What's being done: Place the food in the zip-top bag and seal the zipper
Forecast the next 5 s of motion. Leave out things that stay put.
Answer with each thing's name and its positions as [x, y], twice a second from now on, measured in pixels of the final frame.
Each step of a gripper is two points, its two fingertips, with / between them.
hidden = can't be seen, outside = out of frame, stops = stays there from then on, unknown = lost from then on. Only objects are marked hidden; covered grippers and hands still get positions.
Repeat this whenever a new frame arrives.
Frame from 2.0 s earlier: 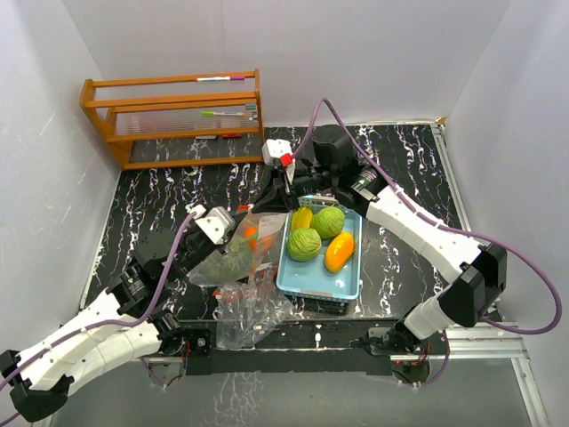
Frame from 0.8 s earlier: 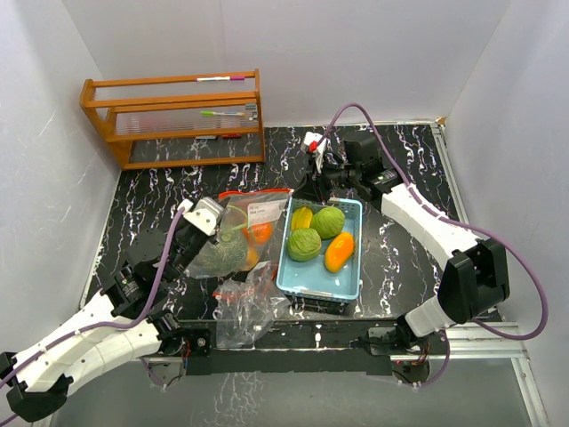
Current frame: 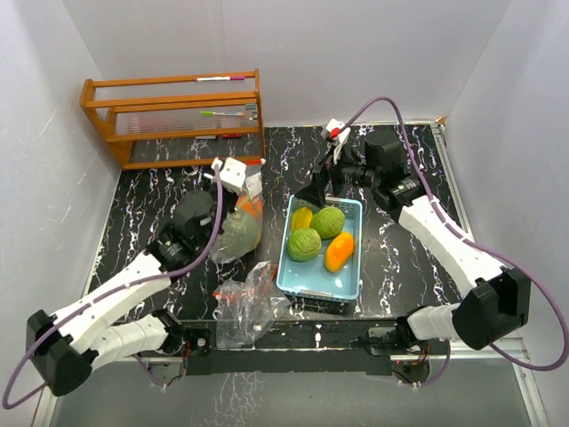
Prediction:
zip-top bag with melon, orange and pepper: [239, 217] [226, 208] [213, 220] [194, 235] [185, 243] stops
clear zip-top bag with red zipper: [249, 306] [249, 306] [249, 306] [248, 304] [246, 302] [256, 288] [279, 254] [296, 235] [289, 247] [283, 258] [283, 265]
robot's left gripper: [230, 173]/[231, 173] [194, 164]/[207, 164] [171, 176]/[207, 176] [159, 183]/[197, 184] [158, 185]/[196, 186] [159, 185]/[197, 187] [160, 186]/[198, 188] [201, 176]/[227, 183] [243, 193]/[247, 221] [248, 200]/[249, 230] [258, 206]/[256, 235]
robot's right gripper: [294, 194]/[309, 171] [274, 251]/[288, 226] [254, 304]/[269, 273] [250, 322]/[264, 288] [247, 329]/[258, 295] [250, 317]/[252, 312] [260, 277]/[262, 275] [303, 255]/[304, 252] [308, 264]/[309, 261] [291, 282]/[291, 279] [291, 281]/[291, 278]

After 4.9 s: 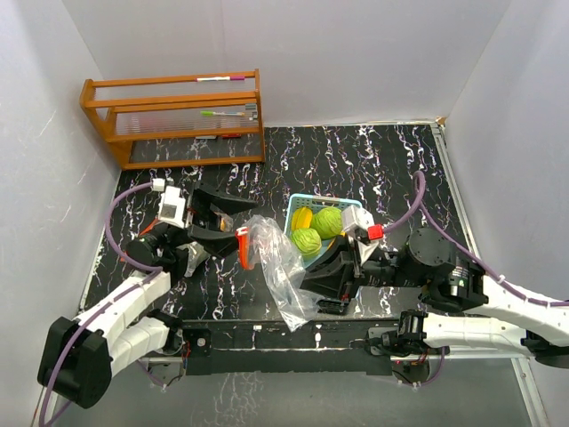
clear zip-top bag with red zipper: [278, 268] [300, 254] [278, 268] [281, 264] [277, 247] [271, 214] [262, 185] [246, 184] [252, 184] [241, 187] [229, 190]
robot's left gripper: [257, 204]/[256, 233] [256, 211]/[254, 242] [260, 203]/[258, 232] [270, 209]/[265, 234] [274, 223]/[273, 225] [262, 191]/[262, 192] [224, 190]/[225, 190] [227, 192]/[229, 192] [234, 196]/[235, 196] [204, 195]/[206, 195] [195, 194]/[197, 194]
robot's right gripper: [290, 282]/[290, 279] [306, 272]/[306, 269] [286, 286]/[286, 283] [293, 279]/[293, 276] [290, 274]/[290, 271] [322, 245]/[343, 223] [291, 227]/[322, 213] [260, 202]/[289, 194] [249, 202]/[260, 198] [286, 200]/[288, 199] [264, 226]/[290, 210]

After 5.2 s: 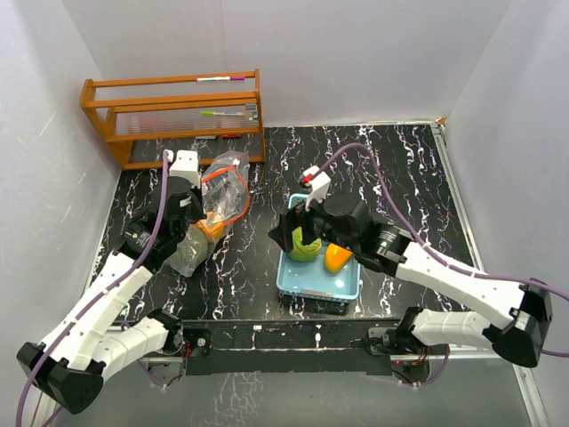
clear zip-top bag with red zipper: [225, 191] [233, 197] [239, 200] [242, 204] [243, 205] [249, 203] [251, 200] [246, 192] [246, 198] [253, 216] [254, 219]
green cabbage: [304, 245] [304, 245] [303, 245] [299, 242] [301, 227] [263, 226] [250, 210] [253, 188] [259, 191] [255, 222] [244, 236]
robot's left gripper: [195, 195]/[197, 195] [209, 197]/[210, 197] [215, 196]/[217, 196] [218, 200]/[220, 200] [219, 200]/[221, 200] [227, 200]/[228, 201] [233, 199]/[235, 199] [234, 208]/[235, 208] [242, 208]/[243, 209] [245, 208]/[246, 208] [242, 203]/[243, 204]
robot's right gripper: [269, 232]/[296, 214] [296, 249]/[327, 239] [292, 247]/[323, 239] [288, 243]/[313, 238] [302, 235]/[316, 231] [261, 226]/[272, 217] [247, 215]/[258, 206] [267, 188]/[283, 184] [242, 197]/[264, 188] [264, 198]/[295, 184] [305, 213]/[338, 211]

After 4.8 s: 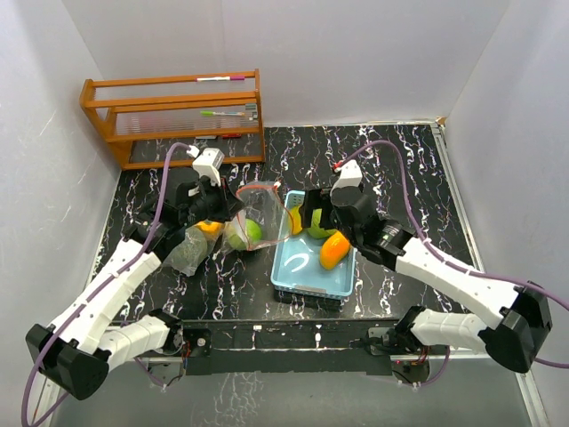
clear zip-top bag with red zipper: [254, 219] [254, 220] [254, 220] [253, 220] [253, 220] [250, 220] [251, 222] [251, 225] [245, 227] stops
green cabbage: [244, 235] [245, 238] [245, 238] [245, 238] [243, 238] [241, 238] [239, 240] [235, 242] [227, 242] stops
green cabbage: [321, 223] [321, 223] [317, 215] [311, 203] [269, 213] [262, 207] [262, 213] [261, 221] [255, 226] stops
robot's left gripper: [243, 204]/[244, 204] [241, 204]/[242, 204] [241, 205]/[242, 206] [242, 206]/[243, 206] [242, 207]/[243, 207] [240, 206]/[241, 207] [240, 207]/[242, 207] [235, 204]/[236, 204] [225, 201]/[226, 201] [227, 202]/[228, 202] [229, 204]/[230, 204]
robot's right gripper: [300, 209]/[332, 205] [310, 219]/[341, 220] [320, 224]/[332, 225] [316, 207]/[328, 204] [271, 218]/[277, 209] [259, 213]/[277, 205] [254, 212]/[284, 197] [296, 210]/[330, 206] [304, 212]/[335, 214] [291, 217]/[320, 218] [292, 214]/[314, 215]

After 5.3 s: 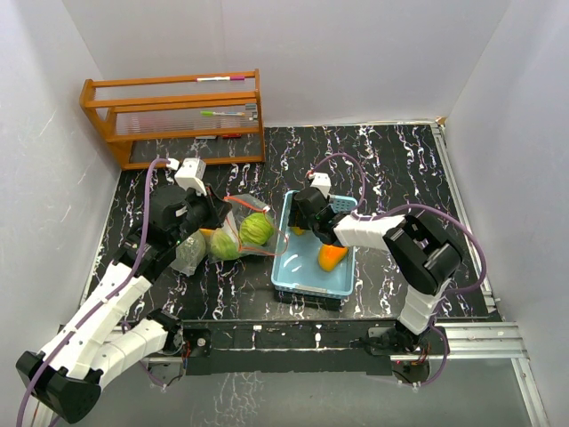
yellow starfruit: [299, 221] [306, 212] [295, 212] [258, 222] [249, 219] [239, 223] [248, 222] stops
orange mango: [333, 252] [333, 250] [333, 250] [333, 250] [333, 250] [333, 250] [333, 250] [333, 250] [333, 248] [328, 244] [302, 220]
robot's right gripper: [292, 215]/[309, 217] [300, 209]/[314, 209] [282, 219]/[293, 212] [250, 223]/[262, 215] [228, 216]/[254, 200] [270, 214]/[300, 203] [305, 244]/[339, 246] [316, 240]/[348, 247] [314, 246]/[344, 251] [314, 244]/[336, 246] [285, 224]/[304, 217]

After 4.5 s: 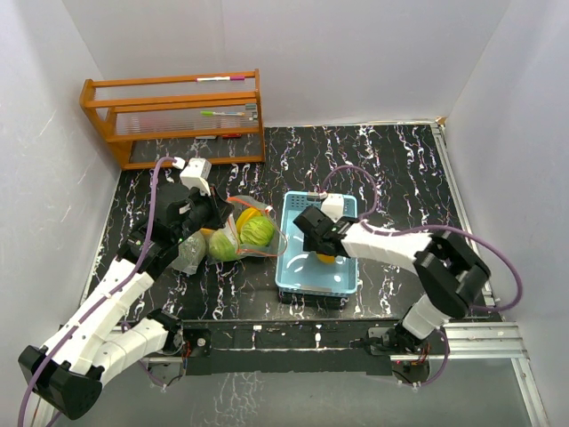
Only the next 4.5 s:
zip-top bag with melon, orange and pepper: [180, 244] [180, 244] [180, 244] [180, 244] [180, 244] [180, 244] [180, 244] [180, 244] [172, 244] [161, 244]
green cabbage: [225, 245] [225, 245] [225, 245] [225, 245] [225, 245] [225, 246] [224, 246] [224, 246] [232, 251] [237, 254]
green cabbage: [257, 231] [257, 231] [257, 231] [256, 231] [257, 231] [257, 230] [257, 229] [257, 228] [249, 221] [241, 216]
orange mango: [328, 244] [301, 218] [267, 219] [253, 220] [258, 229] [262, 236] [259, 235] [255, 235] [247, 234] [243, 236]
robot's left gripper: [232, 205]/[233, 205] [233, 206]/[234, 206] [235, 206]/[236, 206] [234, 206]/[236, 206] [236, 207]/[237, 207] [236, 207]/[237, 207] [236, 207]/[237, 207] [235, 208]/[236, 208] [224, 201]/[226, 201] [240, 217]/[241, 217]
robot's right gripper: [314, 243]/[336, 245] [284, 224]/[302, 217] [251, 234]/[269, 222] [243, 228]/[262, 217] [238, 233]/[265, 217] [263, 224]/[295, 217] [281, 239]/[301, 238] [279, 234]/[281, 234] [251, 195]/[253, 195] [254, 198]/[256, 197]

